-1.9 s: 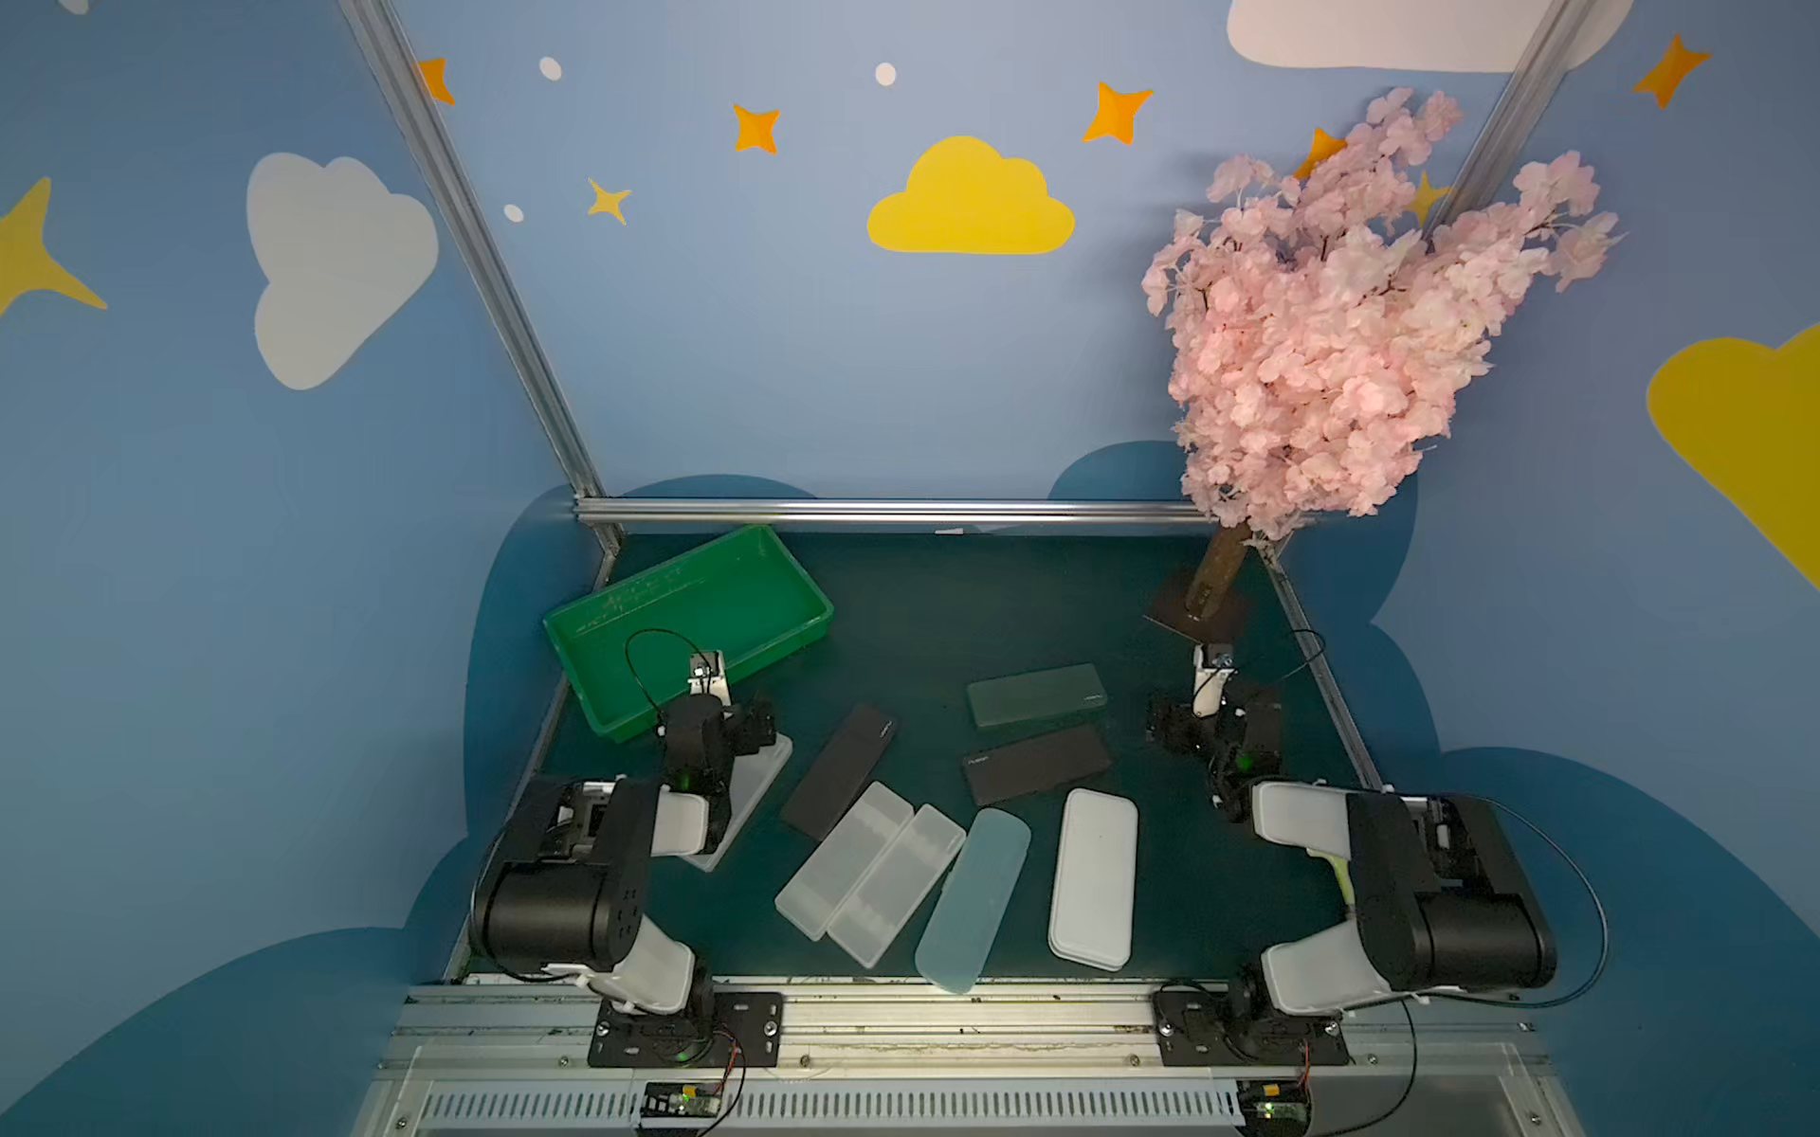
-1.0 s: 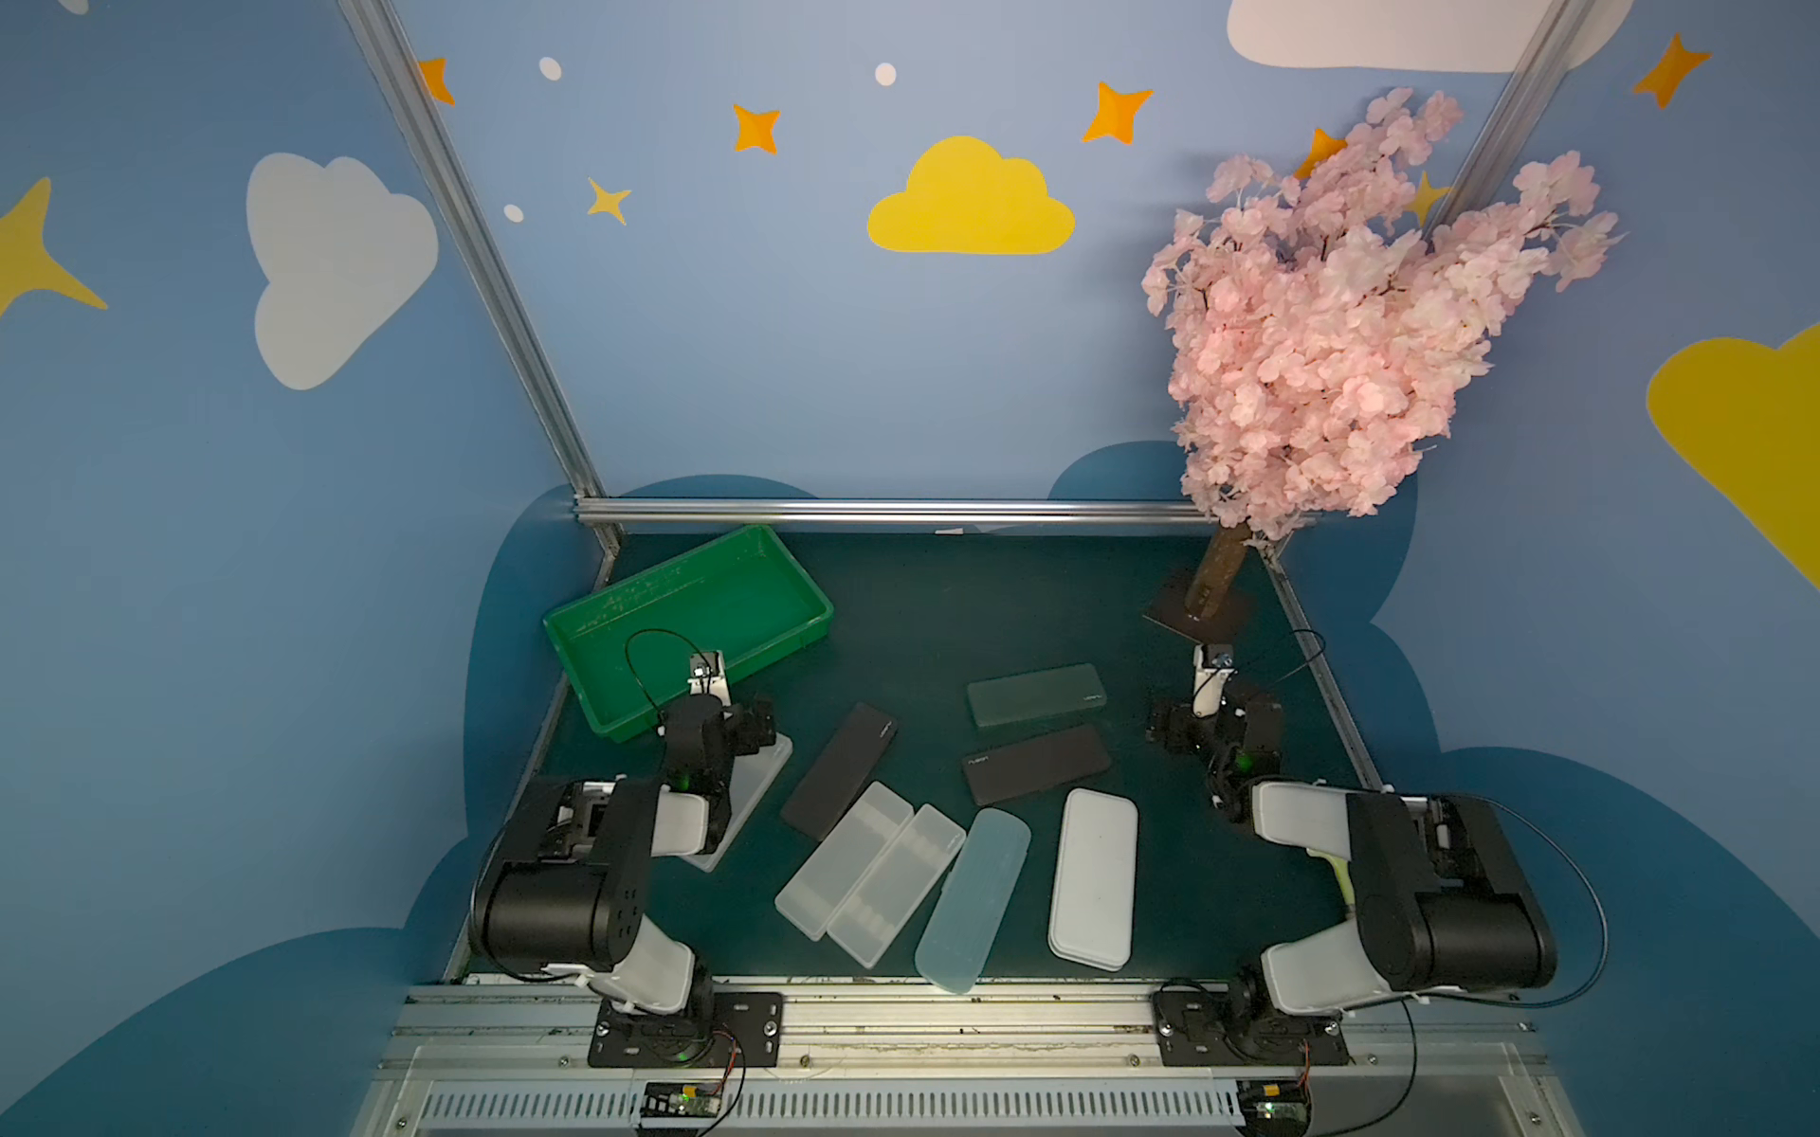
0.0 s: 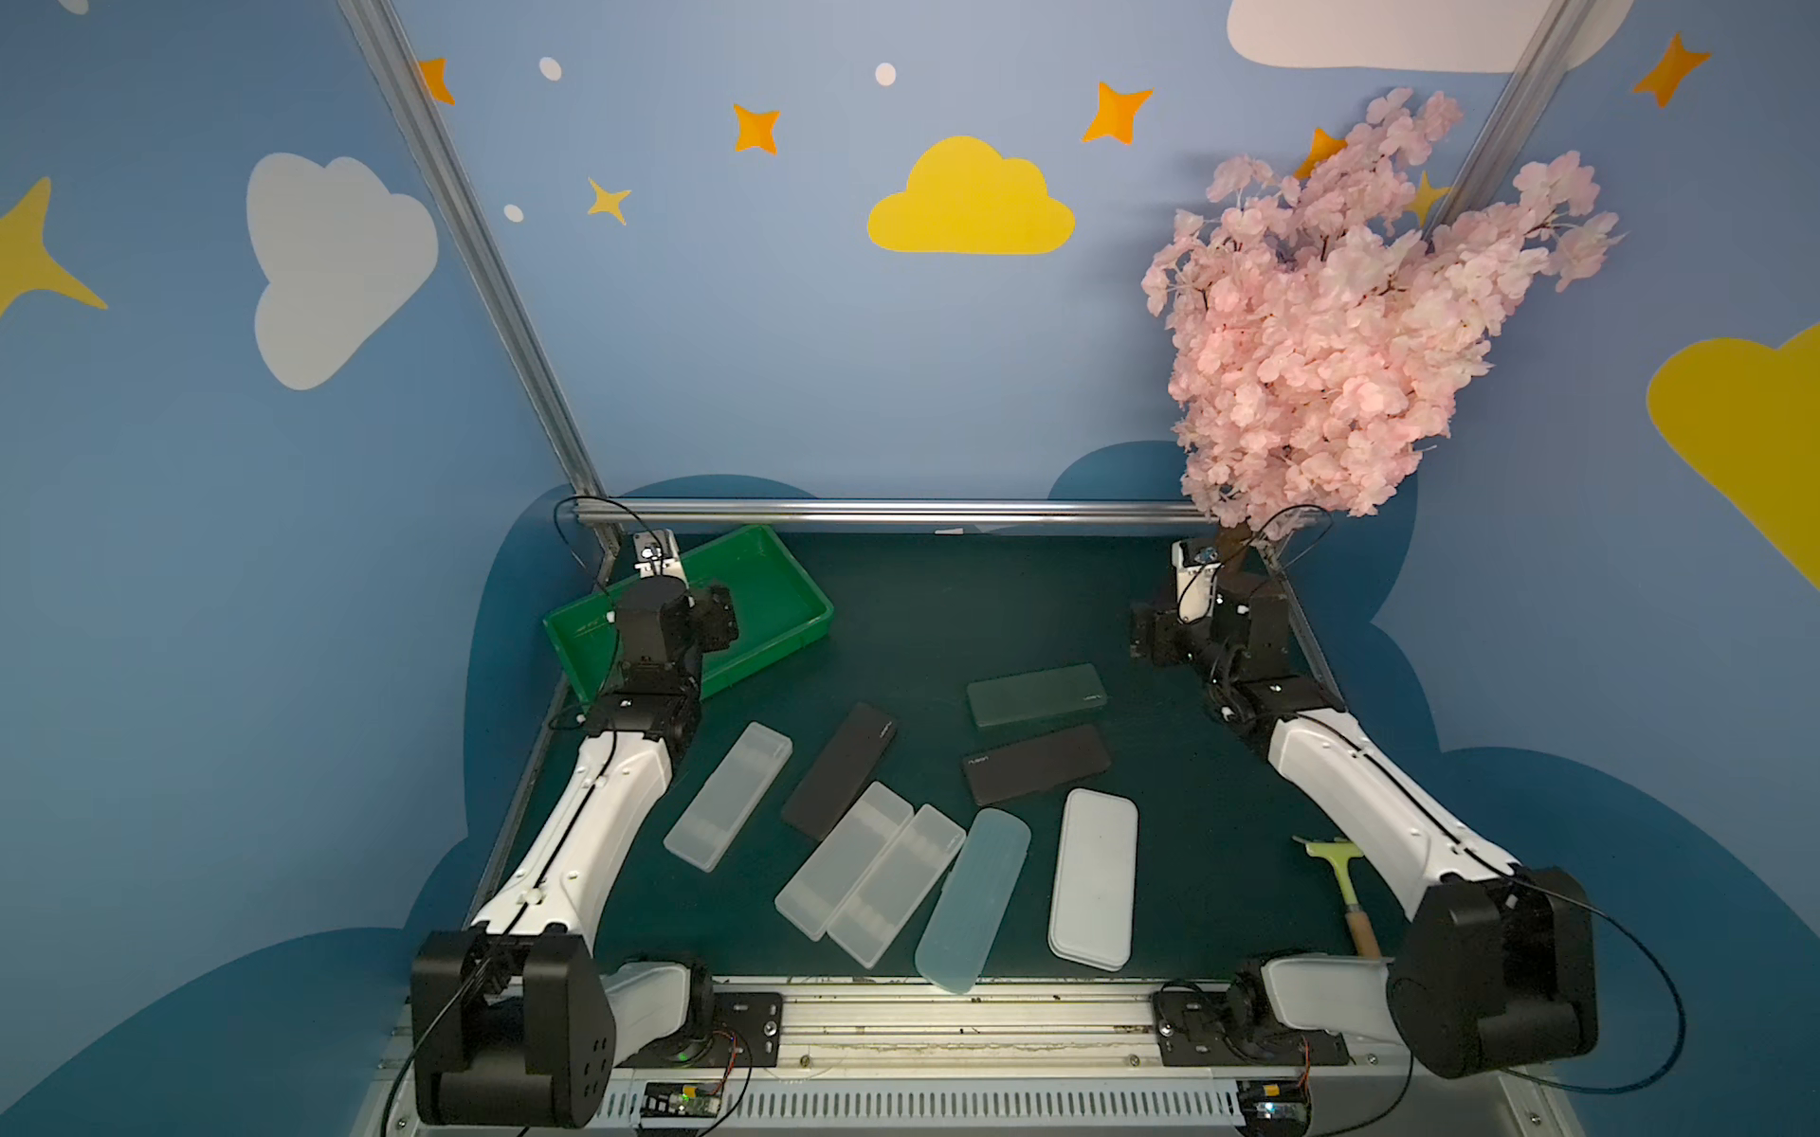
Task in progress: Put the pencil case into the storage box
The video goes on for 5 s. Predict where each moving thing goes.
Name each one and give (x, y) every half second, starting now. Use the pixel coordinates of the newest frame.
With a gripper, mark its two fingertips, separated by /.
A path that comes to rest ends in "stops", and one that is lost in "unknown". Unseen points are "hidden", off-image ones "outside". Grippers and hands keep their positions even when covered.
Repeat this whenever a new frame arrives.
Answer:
green storage box: (688, 628) (688, 628) (688, 628) (688, 628) (688, 628) (700, 626) (717, 624) stops
robot's left gripper: (647, 594)/(708, 583) (574, 692)/(634, 654) (567, 725)/(625, 680) (551, 754)/(605, 709) (563, 740)/(610, 704) (597, 725)/(623, 707) (645, 714)/(653, 710) (676, 719)/(685, 715) (667, 716)/(676, 712) (643, 708)/(652, 703) (647, 699)/(656, 694)
robot's right gripper: (1137, 606)/(1204, 597) (1064, 610)/(1126, 606) (1000, 636)/(1057, 630) (999, 649)/(1056, 646) (997, 662)/(1053, 660) (999, 667)/(1056, 665) (1006, 665)/(1063, 663) (1021, 668)/(1078, 667) (1022, 668)/(1078, 667) (1016, 667)/(1069, 667) (954, 593)/(1002, 597)

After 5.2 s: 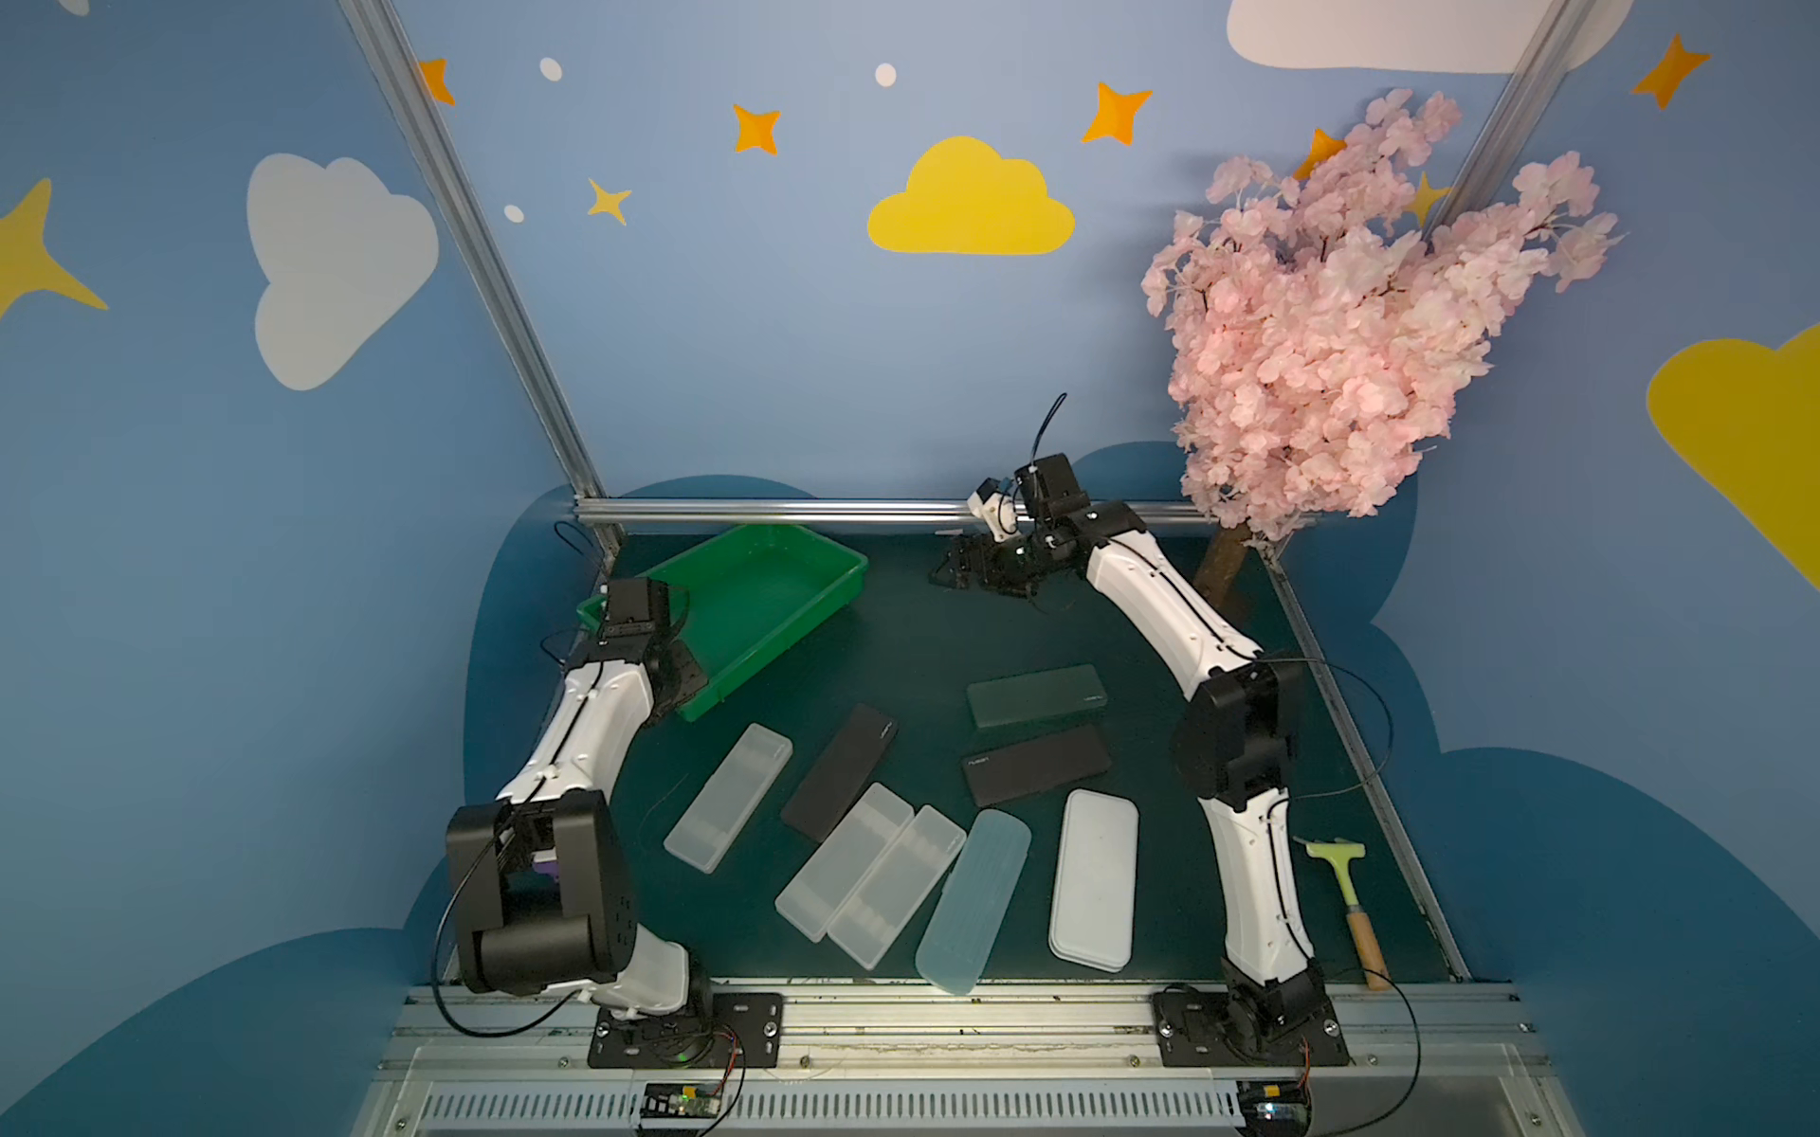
green storage box: (722, 617) (822, 699) (838, 645) (879, 627) (905, 625) (922, 623) stops
robot's left gripper: (659, 695)/(668, 690) (685, 776)/(693, 773) (697, 698)/(705, 697) (759, 673)/(766, 673) (775, 669)/(782, 669) (795, 665)/(801, 665) (789, 681)/(816, 682) (761, 647)/(807, 649) (845, 733)/(875, 732) (993, 803)/(1017, 797) (1037, 833)/(1065, 830)
robot's right gripper: (930, 578)/(976, 584) (900, 592)/(943, 604) (950, 582)/(998, 594) (995, 611)/(1046, 622) (1021, 662)/(1076, 670) (1049, 692)/(1107, 699) (1066, 744)/(1131, 759) (1080, 807)/(1151, 831) (1077, 837)/(1147, 869) (1087, 854)/(1151, 896) (1092, 860)/(1140, 904)

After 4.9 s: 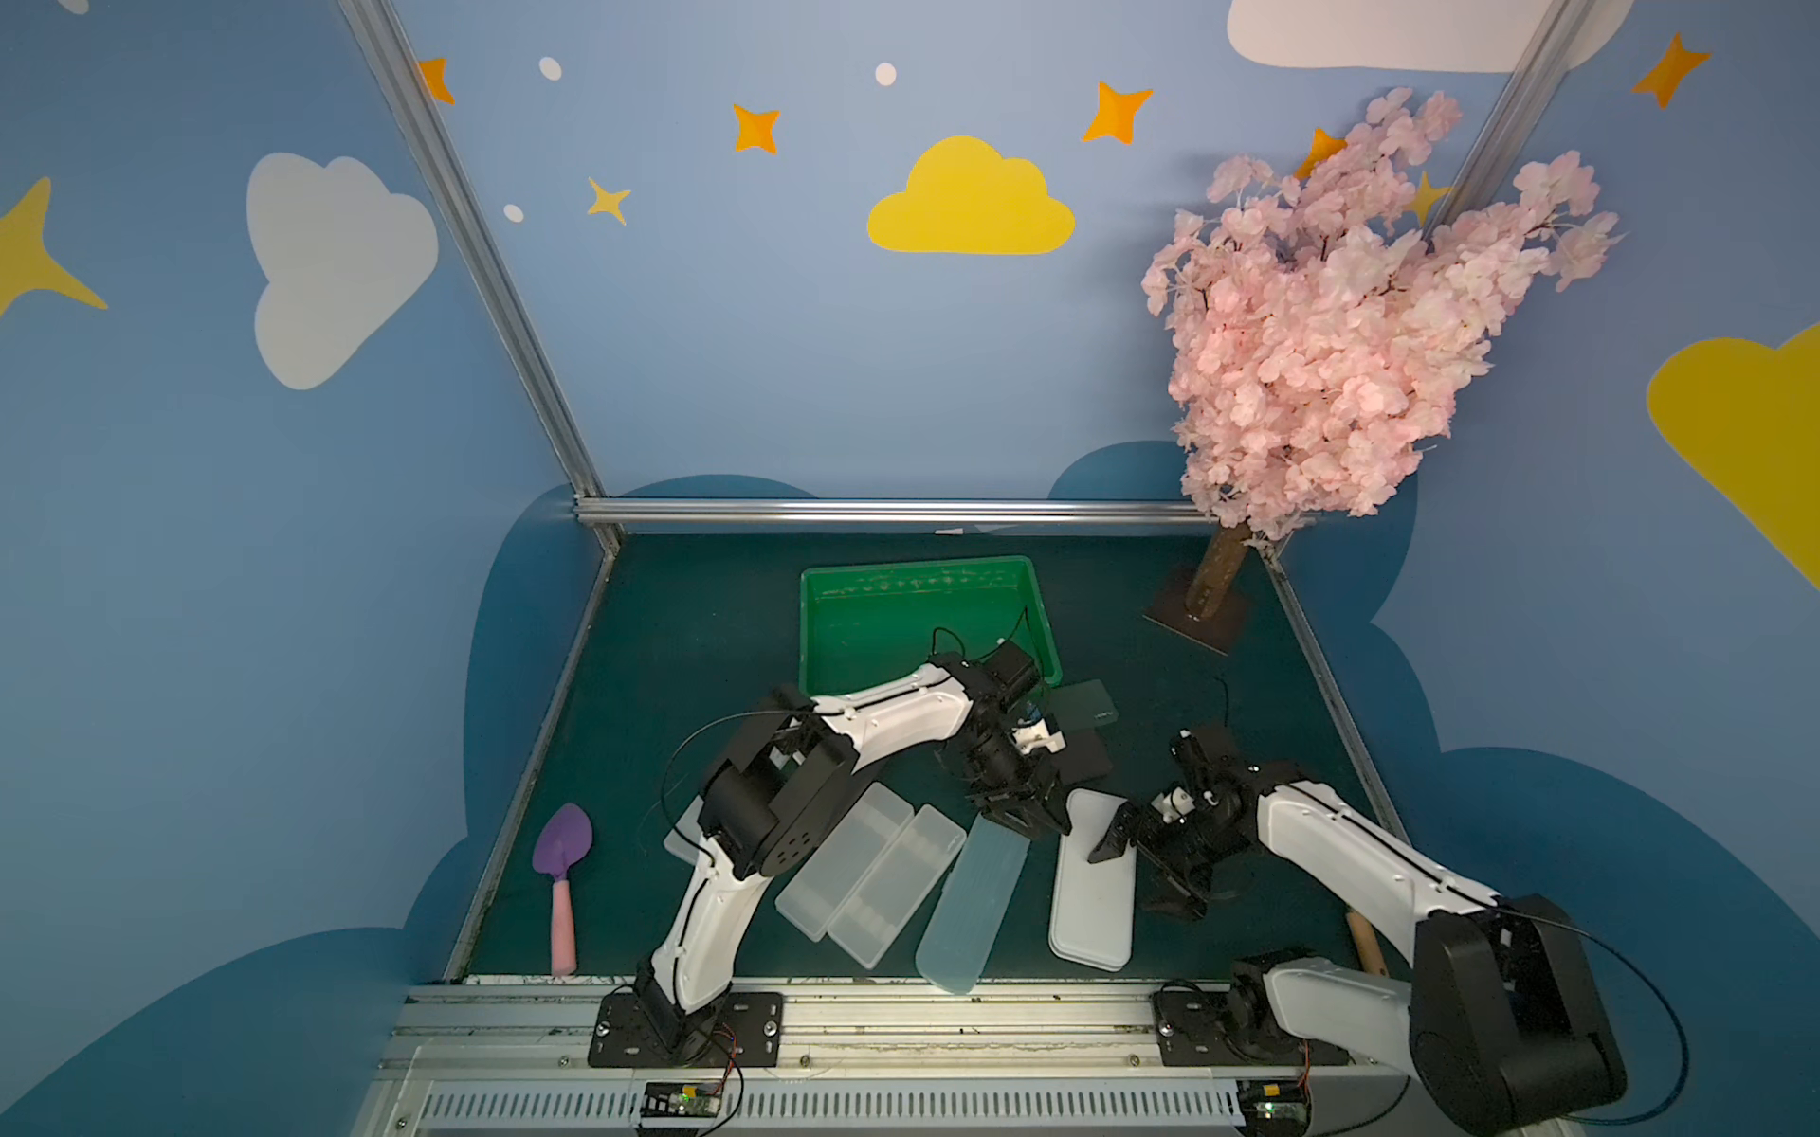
white pencil case: (1095, 878) (1089, 878) (1075, 861) (1077, 863) (1078, 865) (1073, 857) (1093, 851) (1106, 822) (1078, 702) (1004, 580) (981, 595)
robot's left gripper: (1039, 831)/(1067, 828) (1041, 854)/(1065, 856) (1042, 849)/(1060, 850) (1047, 851)/(1064, 851) (1047, 849)/(1062, 849) (1042, 839)/(1055, 839) (1059, 858)/(1070, 857) (1034, 845)/(1065, 846) (890, 657)/(928, 655) (801, 704)/(841, 697) (789, 701)/(829, 694)
robot's right gripper: (1094, 859)/(1143, 902) (1085, 858)/(1126, 904) (1082, 845)/(1110, 882) (1084, 848)/(1117, 888) (1075, 856)/(1108, 889) (1072, 855)/(1102, 880) (1068, 837)/(1095, 853) (1109, 820)/(1123, 827) (1063, 682)/(1077, 687) (994, 574)/(1005, 580) (972, 590)/(983, 596)

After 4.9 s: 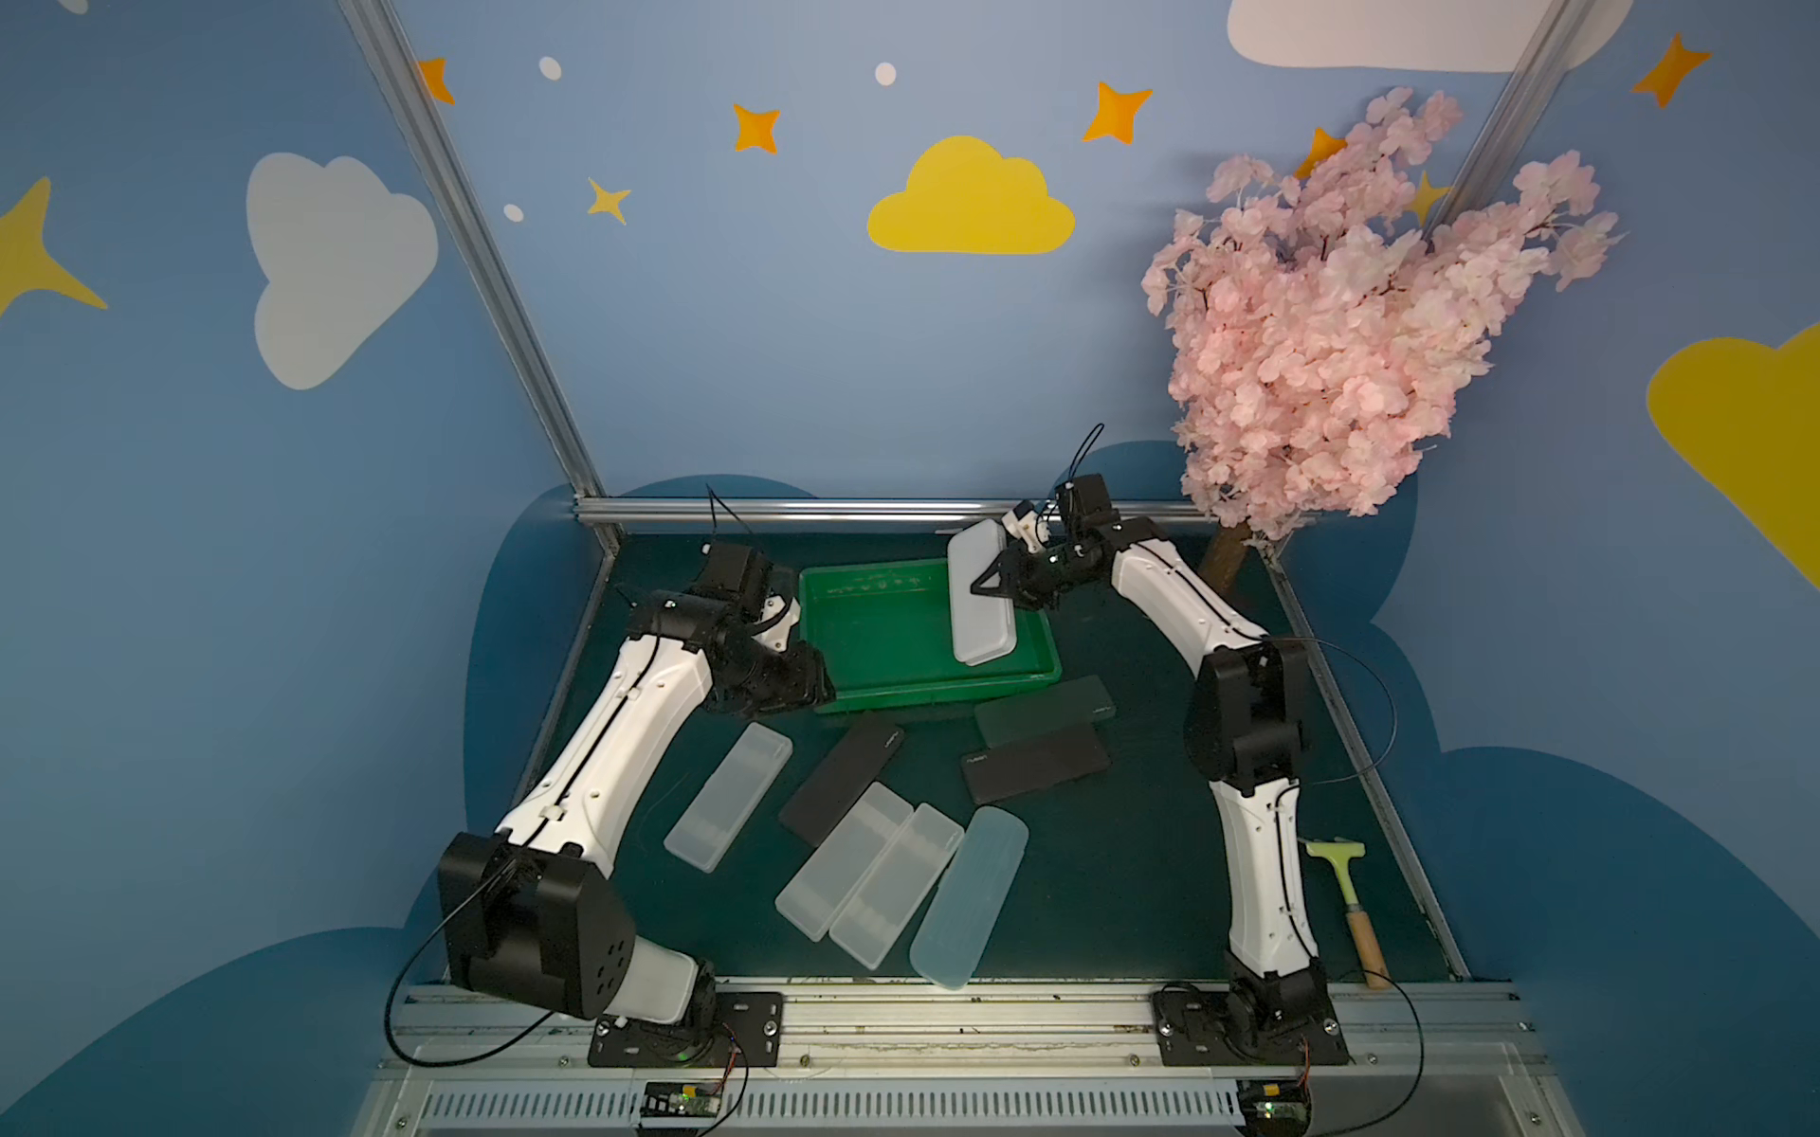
white pencil case: (981, 591) (981, 608) (981, 625) stops
translucent pencil case: (728, 796) (728, 796) (728, 796) (728, 796) (728, 796) (730, 798) (732, 800) (737, 805) (731, 792) (773, 698) (870, 603)
robot's left gripper: (790, 701)/(831, 694) (783, 705)/(824, 697) (781, 707)/(821, 700) (772, 707)/(814, 700) (728, 742)/(782, 741) (706, 756)/(778, 758) (711, 763)/(779, 761) (720, 772)/(784, 773) (721, 770)/(769, 773) (723, 641)/(775, 639) (848, 560)/(892, 558)
robot's right gripper: (975, 588)/(986, 594) (975, 604)/(986, 611) (971, 612)/(1005, 628) (982, 605)/(1027, 614) (989, 603)/(1042, 605) (1023, 678)/(1080, 680) (1026, 690)/(1083, 692) (1029, 707)/(1086, 708) stops

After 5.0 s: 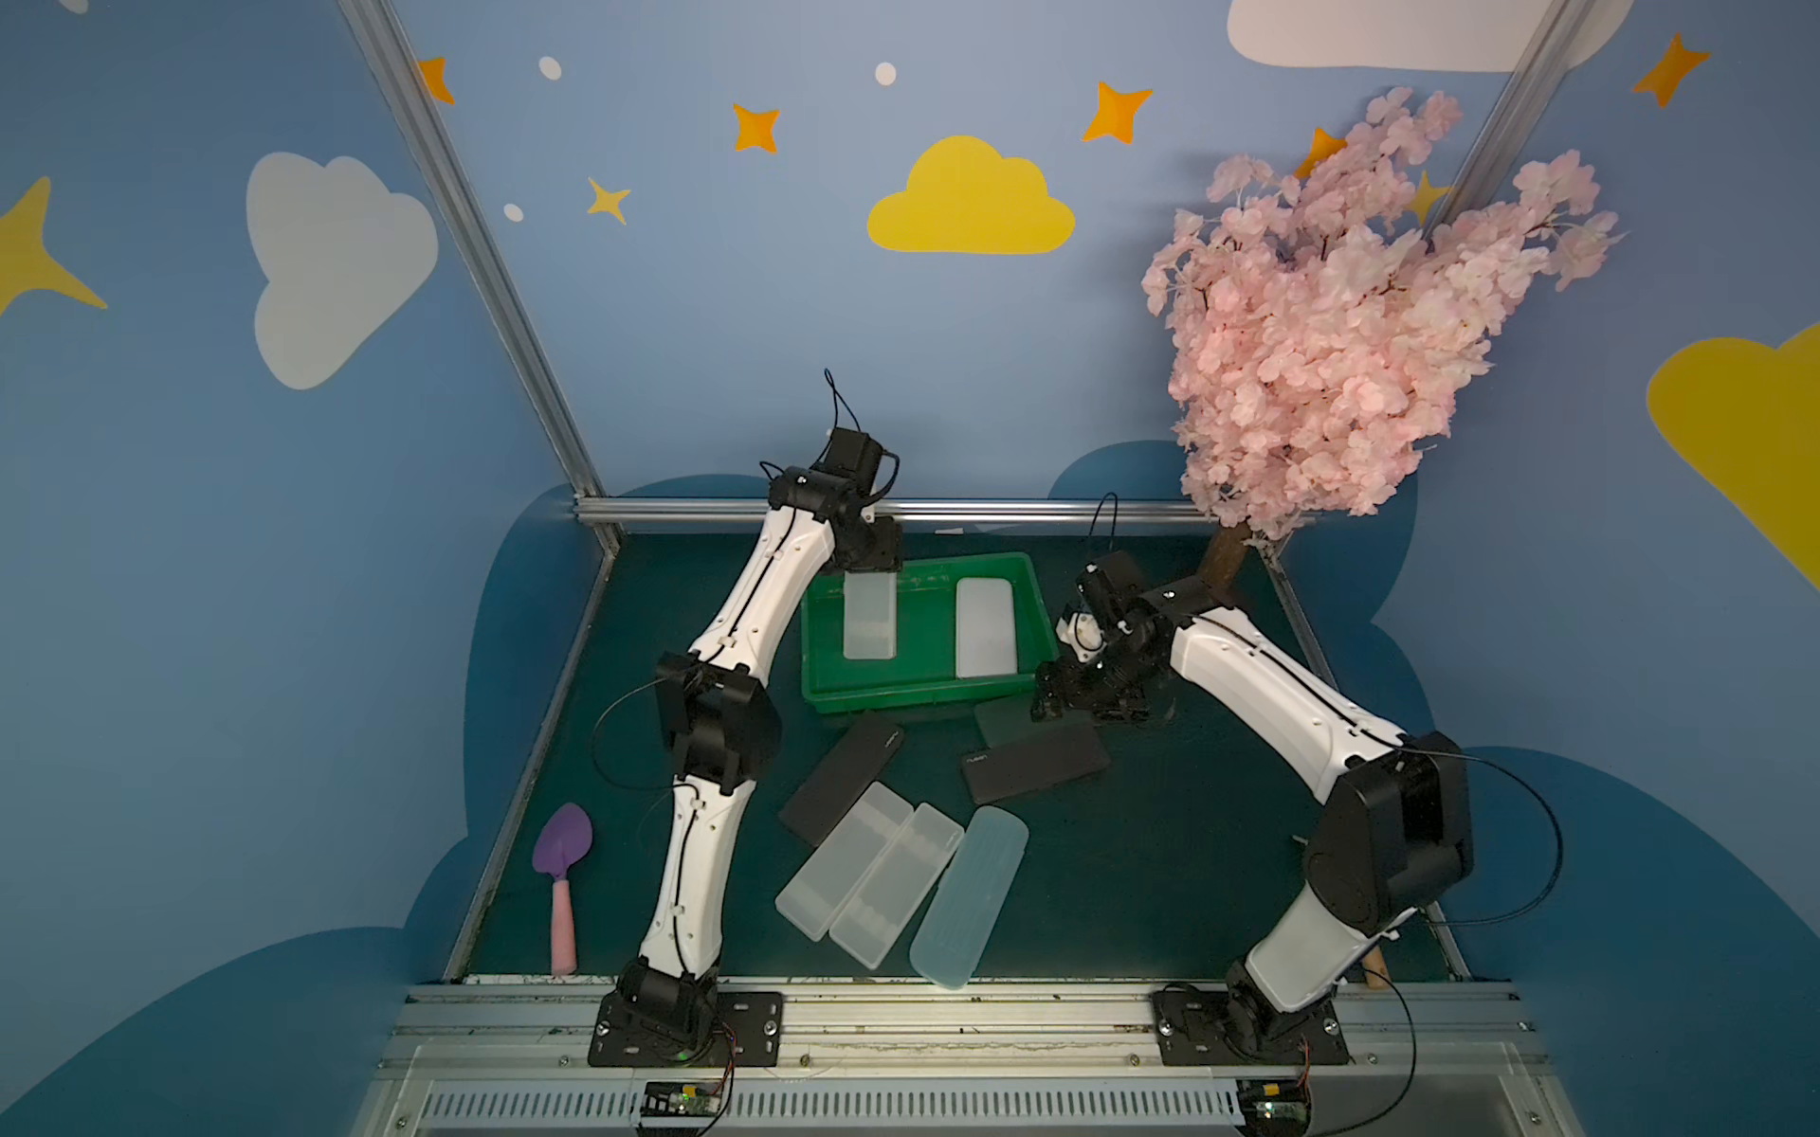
translucent pencil case: (870, 603) (884, 629) (894, 636) (914, 634) (933, 634) stops
black pencil case: (842, 779) (842, 779) (842, 779) (842, 779) (842, 779) (842, 779) (842, 779) (842, 779) (842, 785) (816, 798) (824, 719)
robot's left gripper: (848, 560)/(892, 558) (869, 589)/(909, 588) (875, 620)/(920, 617) (889, 630)/(935, 622) (920, 633)/(969, 624) (851, 631)/(912, 632) (806, 753)/(868, 771) (828, 744)/(885, 765) (839, 750)/(885, 771) (813, 761)/(855, 781) (809, 679)/(857, 693)
robot's right gripper: (1036, 716)/(1092, 718) (1041, 725)/(1097, 729) (1042, 733)/(1098, 737) (1043, 733)/(1100, 738) (1041, 734)/(1098, 740) (1039, 744)/(1097, 750) (1036, 770)/(1094, 775) stops

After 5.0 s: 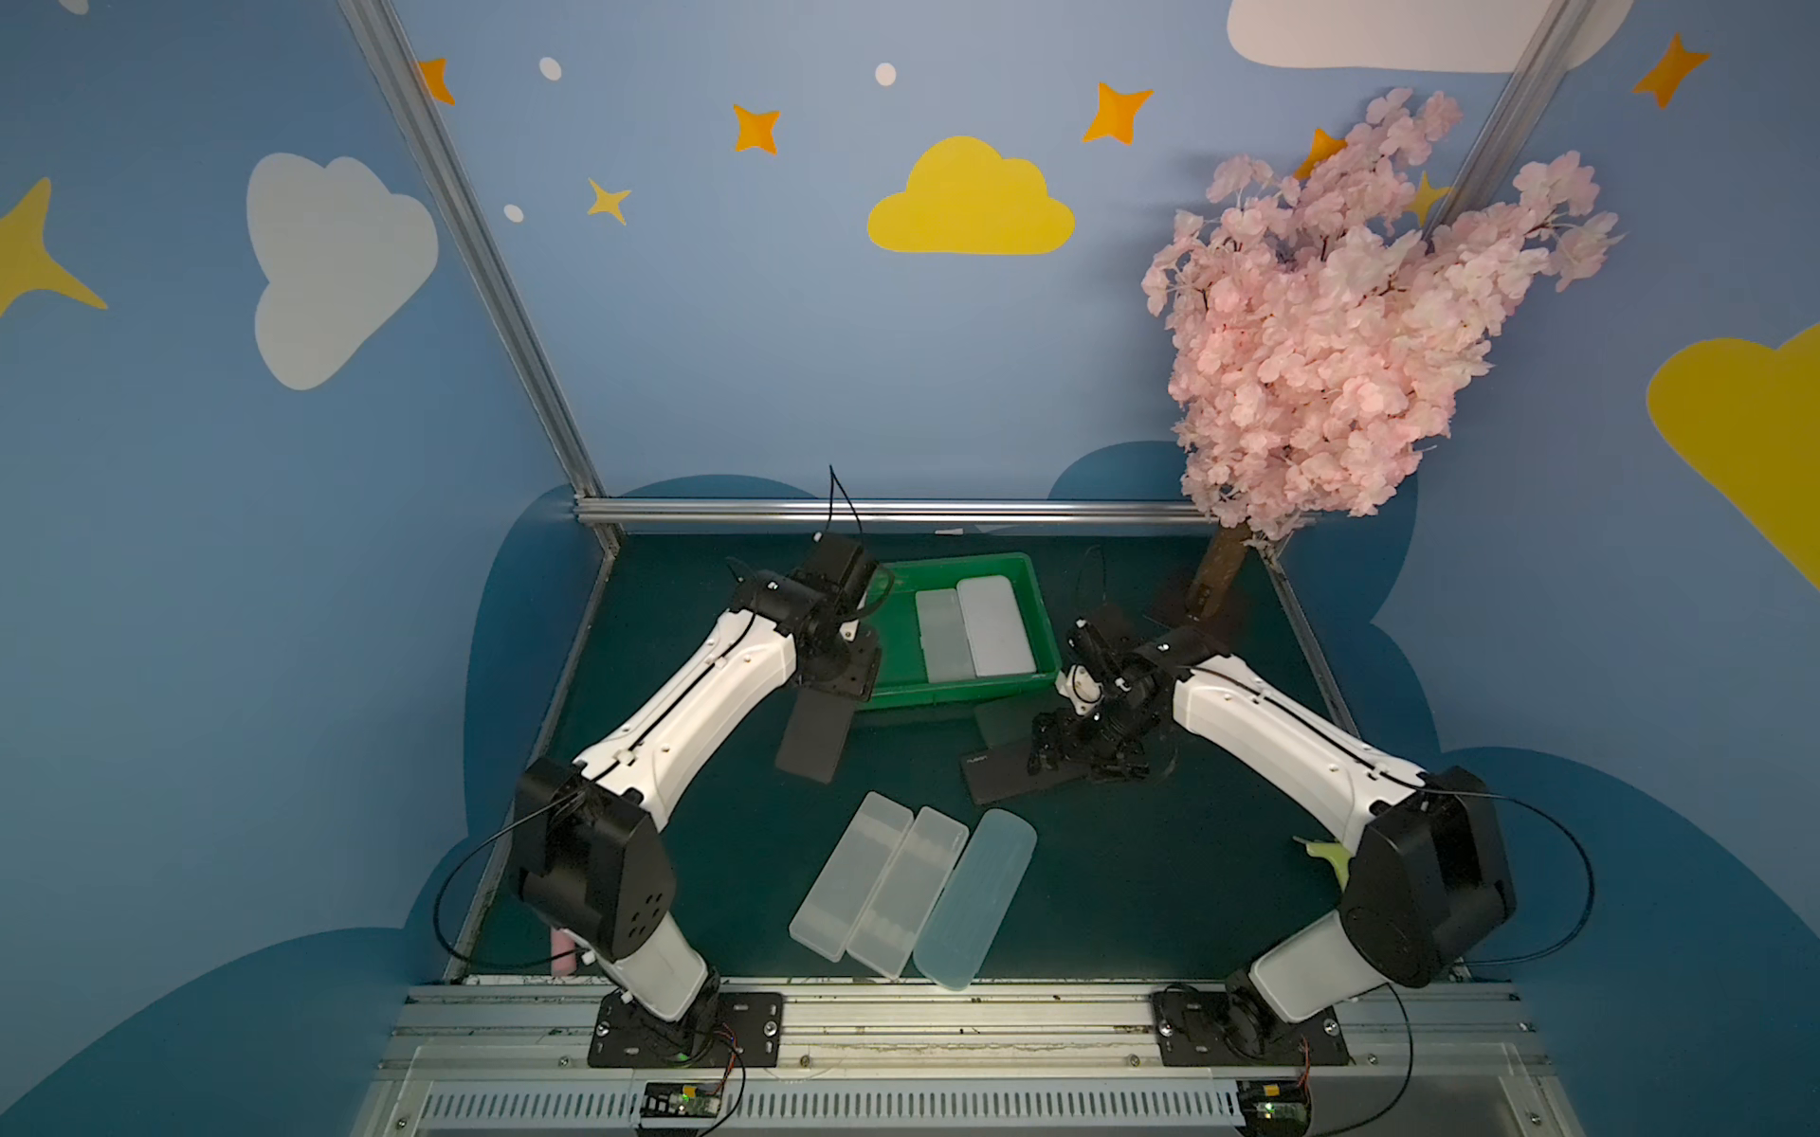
black pencil case: (825, 713) (896, 594) (887, 618) (882, 640) (884, 640) (896, 638) stops
robot's left gripper: (814, 665)/(862, 677) (876, 553)/(919, 557) (868, 585)/(909, 587) (860, 617)/(900, 617) (859, 638)/(906, 634) (876, 640)/(924, 631) (855, 614)/(915, 609) (782, 735)/(849, 740) (759, 745)/(829, 745) stops
robot's right gripper: (1031, 771)/(1090, 775) (1031, 766)/(1089, 771) (1022, 756)/(1079, 761) (1024, 760)/(1081, 766) (1022, 763)/(1079, 769) (1023, 762)/(1080, 768) (1008, 804)/(1072, 812) (985, 858)/(1056, 866) (967, 858)/(1039, 872) stops

